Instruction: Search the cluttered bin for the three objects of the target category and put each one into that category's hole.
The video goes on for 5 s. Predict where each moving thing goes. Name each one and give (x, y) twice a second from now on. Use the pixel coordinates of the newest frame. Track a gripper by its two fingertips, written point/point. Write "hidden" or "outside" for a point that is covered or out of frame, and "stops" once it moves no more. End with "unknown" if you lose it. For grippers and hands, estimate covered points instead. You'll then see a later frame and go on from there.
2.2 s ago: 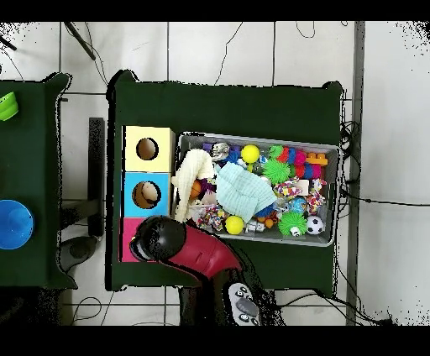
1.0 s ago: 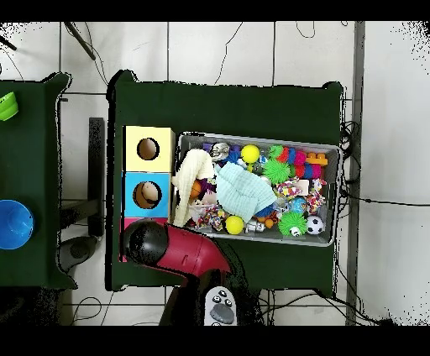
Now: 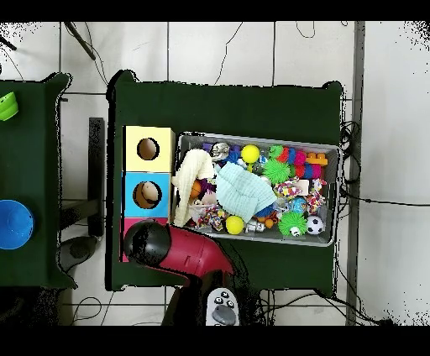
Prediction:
gripper: (162, 234)/(162, 234) (162, 233)/(170, 240) (175, 230)/(186, 239) (180, 229)/(191, 238) (172, 232)/(183, 241) (165, 234)/(174, 247) (180, 220)/(185, 233) (174, 223)/(178, 236) (171, 223)/(175, 236) (169, 225)/(172, 238) (162, 227)/(165, 241)

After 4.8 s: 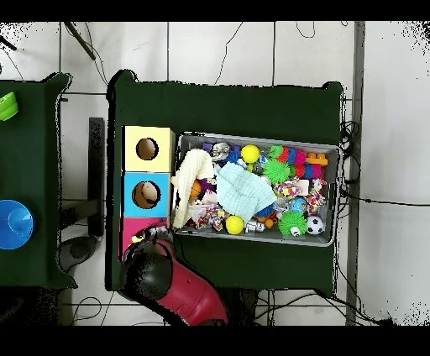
small yellow and black toy figure: (142, 238) (142, 237) (142, 237) (141, 239) (137, 241) (137, 242) (137, 245) hidden (148, 271) (177, 260) (185, 241)
gripper: (165, 226)/(169, 239) (158, 226)/(161, 240) (156, 230)/(159, 244) (149, 239)/(152, 252) (146, 243)/(149, 256) (147, 248)/(148, 251) (148, 251)/(148, 252) (148, 278)/(148, 278) (166, 280)/(166, 281) (189, 260)/(189, 260) (196, 239)/(197, 240)

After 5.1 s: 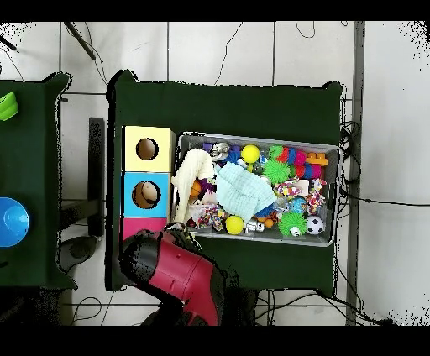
small yellow and black toy figure: (186, 237) (176, 234) (179, 218) hidden hidden hidden hidden hidden hidden hidden hidden
blue bowl: (6, 222) (6, 222) (6, 222) (7, 224) (11, 232) (14, 234) (15, 229) (17, 227) (18, 225) (19, 224) (16, 228)
gripper: (194, 238)/(195, 239) (184, 237)/(184, 238) (186, 221)/(187, 222) (188, 209)/(189, 209) (177, 214)/(177, 214) (165, 224)/(165, 225) (161, 226)/(161, 226) (162, 221)/(162, 221) (161, 221)/(161, 222) (152, 227)/(152, 227) (136, 249)/(136, 250)

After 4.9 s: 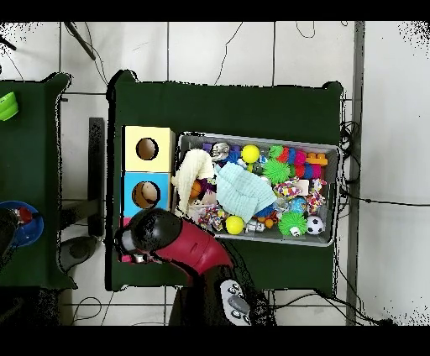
blue bowl: (19, 224) (4, 244) (2, 241) (2, 241) (2, 241) (2, 241) (5, 243) (8, 245) stops
gripper: (137, 245)/(138, 246) (145, 261)/(146, 261) (152, 261)/(153, 262) (163, 258)/(164, 259) (174, 251)/(175, 251) (181, 241)/(181, 242) (176, 227)/(176, 227) (157, 217)/(157, 217) (133, 220)/(133, 220) (136, 236)/(136, 236) (146, 244)/(146, 244)

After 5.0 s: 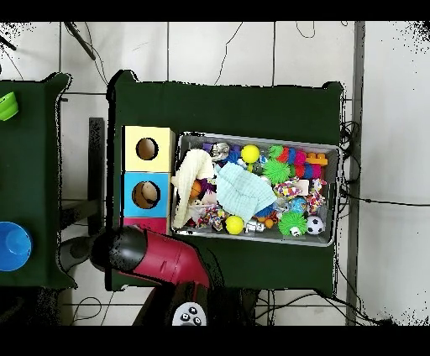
gripper: (146, 244)/(146, 244) (155, 240)/(155, 241) (157, 239)/(157, 239) (162, 236)/(162, 237) (166, 225)/(167, 225) (162, 219)/(164, 219) stops

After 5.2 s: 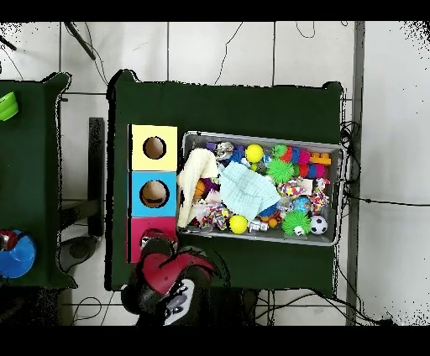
gripper: (164, 222)/(164, 222) (162, 228)/(163, 228) (157, 232)/(158, 233) (157, 233)/(158, 233) (157, 235)/(157, 235) (154, 234)/(155, 234) (155, 237)/(156, 237) (152, 233)/(164, 241) (157, 233)/(169, 241) (156, 233)/(168, 241) (152, 235)/(152, 235)

